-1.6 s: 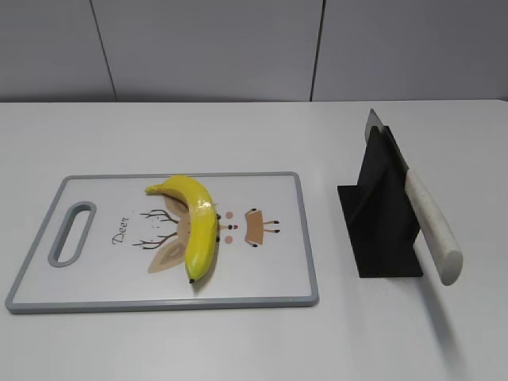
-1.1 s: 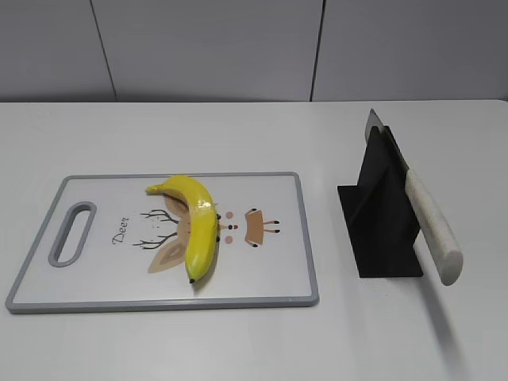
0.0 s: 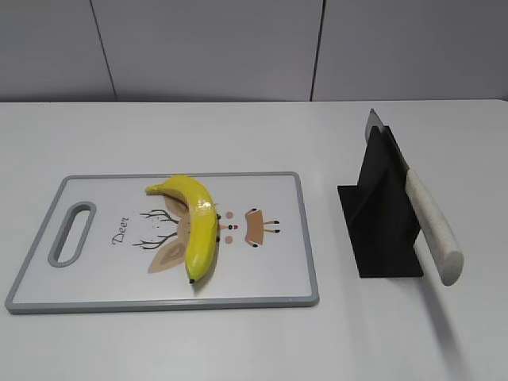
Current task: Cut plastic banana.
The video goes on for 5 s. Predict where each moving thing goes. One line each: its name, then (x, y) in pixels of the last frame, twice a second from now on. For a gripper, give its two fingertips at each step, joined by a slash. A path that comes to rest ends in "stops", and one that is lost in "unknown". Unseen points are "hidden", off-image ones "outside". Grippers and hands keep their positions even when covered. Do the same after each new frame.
white-handled knife: (414, 192) (414, 192) (414, 192) (414, 192) (416, 190) (433, 167) (433, 108) (376, 29) (282, 26) (202, 70) (199, 93)
robot's left gripper: outside outside outside outside outside outside outside outside outside outside/(88, 54) (133, 80)/(128, 119)
robot's right gripper: outside (488, 208)/outside (396, 236)/(444, 231) (406, 251)/(436, 249) (414, 251)/(430, 250) (435, 211)/(452, 211) (452, 145)/(470, 144) (417, 71)/(428, 62) (323, 45)/(328, 35) (273, 78)/(272, 67) (267, 95)/(267, 85)

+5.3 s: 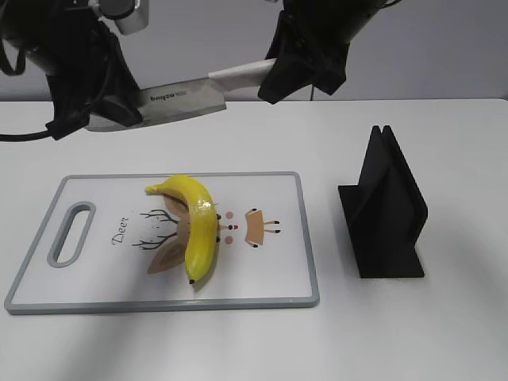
white-handled knife: (199, 93) (202, 100) (206, 112) (211, 124) (215, 126) (221, 101) (251, 96) (282, 91) (326, 99) (408, 115) (445, 134)
robot's left gripper: (136, 95)/(132, 121) (136, 122)/(136, 122) (172, 208)/(172, 208) (174, 203)/(174, 203) (151, 129)/(151, 129) (151, 104)/(151, 123) (113, 22)/(134, 74) outside outside outside outside
robot's right gripper: (267, 95)/(267, 85) (270, 107)/(269, 97) (286, 210)/(285, 202) (290, 213)/(288, 205) (291, 133)/(289, 123) (290, 118)/(289, 109) (291, 115)/(291, 106) (305, 108)/(313, 103) (341, 112)/(354, 110) (445, 112)/(462, 111) (453, 146)/(470, 146)

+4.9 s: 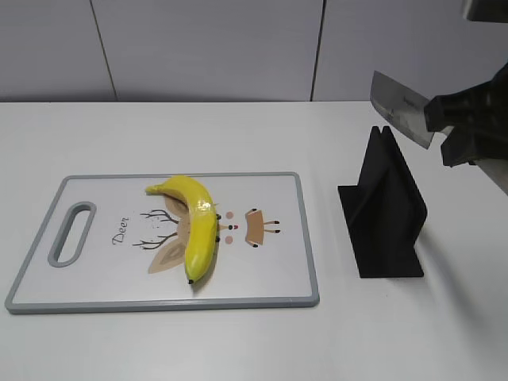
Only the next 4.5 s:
white-handled knife: (447, 136) (438, 126) (428, 155) (417, 182) (413, 190) stops
robot's right gripper: (453, 150)/(470, 150) (437, 141)/(454, 141) (427, 171)/(443, 171) (425, 197)/(446, 196) (408, 187)/(470, 181) outside outside outside outside outside

